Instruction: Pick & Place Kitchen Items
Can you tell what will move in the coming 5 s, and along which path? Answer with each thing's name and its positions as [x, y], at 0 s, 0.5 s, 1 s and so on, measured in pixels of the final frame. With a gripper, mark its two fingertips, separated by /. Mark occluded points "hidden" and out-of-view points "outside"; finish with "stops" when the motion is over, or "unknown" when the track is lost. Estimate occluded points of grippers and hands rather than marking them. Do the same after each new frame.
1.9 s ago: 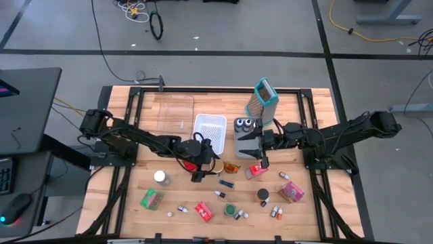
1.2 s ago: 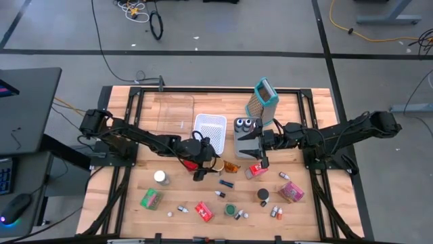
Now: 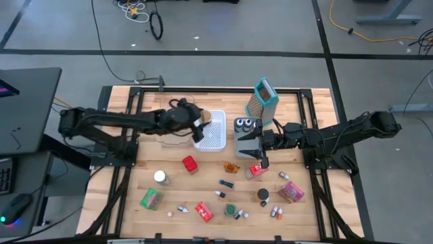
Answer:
spice jar with black lid: [262, 195] [262, 195] [262, 195] [262, 195] [262, 195] [262, 195] [262, 195] [262, 195] [262, 195] [262, 195] [256, 189]
robot's left gripper: [204, 111]/[209, 122] [202, 108]/[209, 117] [200, 106]/[208, 116] [200, 106]/[208, 117] [198, 106]/[206, 119] [205, 134]/[207, 149] [202, 126]/[207, 141] [204, 122]/[210, 137] stops
robot's right gripper: [239, 151]/[238, 140] [239, 151]/[238, 140] [239, 151]/[238, 140] [239, 152]/[238, 140] [239, 152]/[238, 140] [246, 169]/[241, 158] [263, 198]/[254, 189] [261, 198]/[254, 189] [259, 199]/[253, 190] [263, 202]/[254, 191] [264, 201]/[256, 192]

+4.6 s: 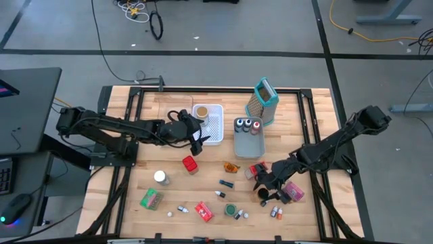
spice jar with black lid: [262, 195] [254, 187] [246, 179] [224, 138] [214, 118] stops
robot's left gripper: [204, 122]/[210, 136] [204, 122]/[210, 136] [204, 122]/[210, 137] [200, 113]/[207, 128] [183, 99]/[193, 113] [187, 104]/[196, 119] [189, 109]/[197, 124] [188, 119]/[194, 134] [182, 142]/[185, 157] [185, 157]/[182, 173] [176, 178]/[171, 193]
robot's right gripper: [263, 202]/[254, 191] [263, 201]/[256, 192] [249, 191]/[244, 180] [218, 133]/[220, 122] [213, 120]/[217, 112] [212, 120]/[217, 112] [209, 114]/[214, 104] [204, 121]/[208, 111] [203, 144]/[204, 133] [206, 163]/[206, 152] [209, 169]/[208, 157]

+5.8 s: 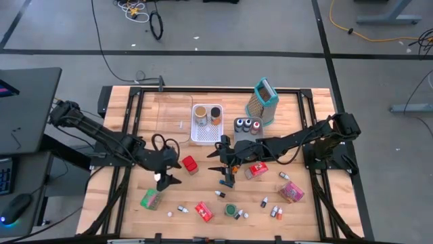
spice jar with white lid: [162, 178] [162, 177] [162, 175] [167, 169] [187, 150] [198, 128] [199, 126] [200, 124] stops
spice tin with red lid: [190, 165] [190, 165] [190, 165] [191, 164] [200, 161] stops
robot's left gripper: [181, 169]/[180, 184] [166, 167]/[166, 182] [163, 167]/[164, 180] [169, 165]/[170, 173] [187, 143]/[188, 154] [197, 123]/[198, 134] [198, 121]/[199, 131] [200, 117]/[200, 127] [197, 112]/[198, 124] [197, 113]/[200, 125] [197, 121]/[200, 134]
robot's right gripper: [208, 169]/[208, 157] [209, 169]/[208, 158] [209, 169]/[208, 158] [209, 169]/[208, 157] [209, 169]/[208, 157] [209, 169]/[208, 157] [209, 169]/[207, 157] [209, 169]/[208, 157] [211, 177]/[209, 165] [226, 208]/[220, 197] [230, 217]/[223, 206]

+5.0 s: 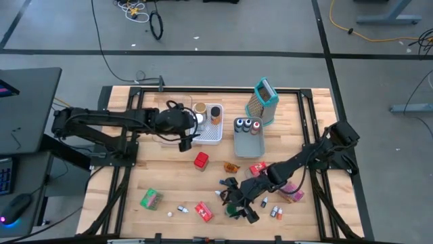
spice jar with green lid: [230, 209] [230, 209] [226, 203] [218, 169] [213, 129] [214, 123] stops
robot's left gripper: [197, 121]/[200, 134] [197, 122]/[199, 134] [196, 121]/[199, 134] [199, 118]/[202, 131] [194, 106]/[200, 119] [194, 106]/[200, 119] [194, 107]/[199, 119] [195, 110]/[200, 123] [201, 135]/[203, 147] [195, 148]/[199, 158] [198, 156]/[204, 164]
robot's right gripper: [230, 218]/[223, 206] [231, 219]/[224, 205] [228, 216]/[223, 206] [212, 173]/[212, 161] [209, 125]/[213, 117] [210, 120]/[216, 112] [208, 121]/[215, 111] [204, 129]/[209, 116] [207, 144]/[210, 130] [216, 156]/[219, 142] [217, 162]/[219, 148]

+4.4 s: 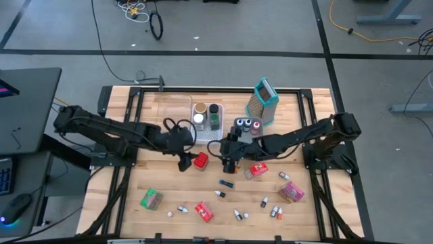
spice tin with red lid: [201, 161] [202, 161] [204, 161] [204, 161] [204, 160] [204, 159] [204, 160] [204, 160] [205, 152] [207, 138] [205, 130]
robot's left gripper: [196, 145]/[199, 156] [198, 155]/[204, 164] [199, 154]/[204, 163] [202, 154]/[205, 165] [204, 156]/[208, 166] [201, 151]/[206, 161] [200, 151]/[206, 164] [201, 154]/[206, 166] [203, 152]/[206, 162] [206, 129]/[208, 139] [202, 127]/[205, 136]
robot's right gripper: [216, 155]/[219, 141] [217, 161]/[220, 147] [217, 162]/[219, 147] [217, 162]/[219, 147] [217, 162]/[219, 147] [217, 162]/[219, 148] [217, 162]/[219, 148] [216, 162]/[219, 148] [216, 162]/[219, 148] [225, 168]/[225, 153] [225, 169]/[225, 154]

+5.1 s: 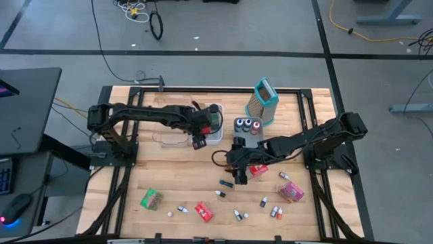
orange spice packet: [231, 167] [231, 167] [231, 167] [231, 167] [231, 167] [220, 163] [212, 151] [212, 131] stops
robot's left gripper: [201, 128]/[204, 137] [197, 127]/[199, 138] [193, 121]/[197, 133] [190, 113]/[194, 126] [189, 113]/[192, 127] [181, 112]/[185, 126] [184, 115]/[187, 129] stops
robot's right gripper: [225, 170]/[225, 156] [224, 169]/[224, 155] [224, 164]/[227, 150] [228, 164]/[231, 151] [230, 162]/[231, 157] [224, 159]/[224, 159] [209, 141]/[209, 141] [216, 128]/[216, 128] [215, 130]/[215, 130] [216, 133]/[216, 133] [218, 133]/[217, 133]

